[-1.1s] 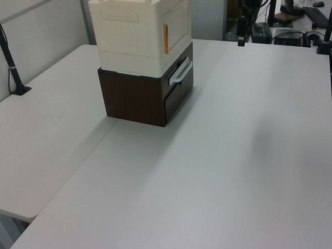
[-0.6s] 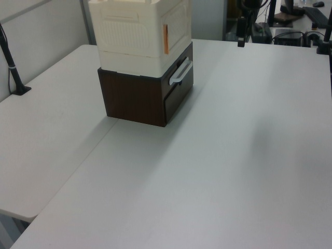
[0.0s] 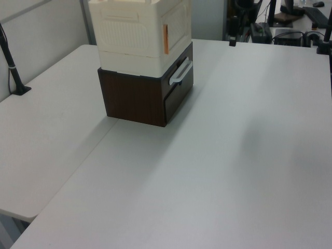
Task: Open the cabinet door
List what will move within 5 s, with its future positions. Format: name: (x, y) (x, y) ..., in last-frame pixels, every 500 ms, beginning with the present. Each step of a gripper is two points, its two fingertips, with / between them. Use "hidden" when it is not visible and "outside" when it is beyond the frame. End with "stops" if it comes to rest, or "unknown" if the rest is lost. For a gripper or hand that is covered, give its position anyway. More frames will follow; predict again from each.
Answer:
cream cabinet door with orange handle: (176, 27) (176, 27) (176, 27) (176, 27) (176, 27) (179, 28) (183, 29) stops
gripper: (239, 34)/(233, 45) (200, 32)/(189, 40) (178, 24)/(167, 31) (172, 27)/(162, 35) (168, 31)/(163, 35) (175, 34)/(173, 36) (219, 36)/(214, 45) (222, 7)/(214, 17) outside (180, 9)/(172, 17) (178, 9)/(171, 19)

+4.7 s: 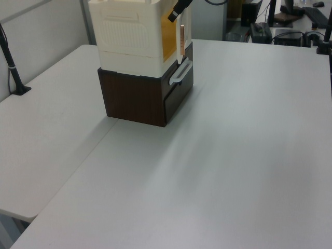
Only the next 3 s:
cream cabinet door with orange handle: (183, 29) (188, 29) (193, 28) (204, 26) (215, 20) (221, 15) (221, 14)
gripper: (178, 9)/(171, 19) (181, 11)/(175, 21) (195, 5)/(190, 15) (192, 14)/(188, 24) (208, 16)/(203, 26) (228, 27)/(224, 36) (241, 29)/(235, 40)

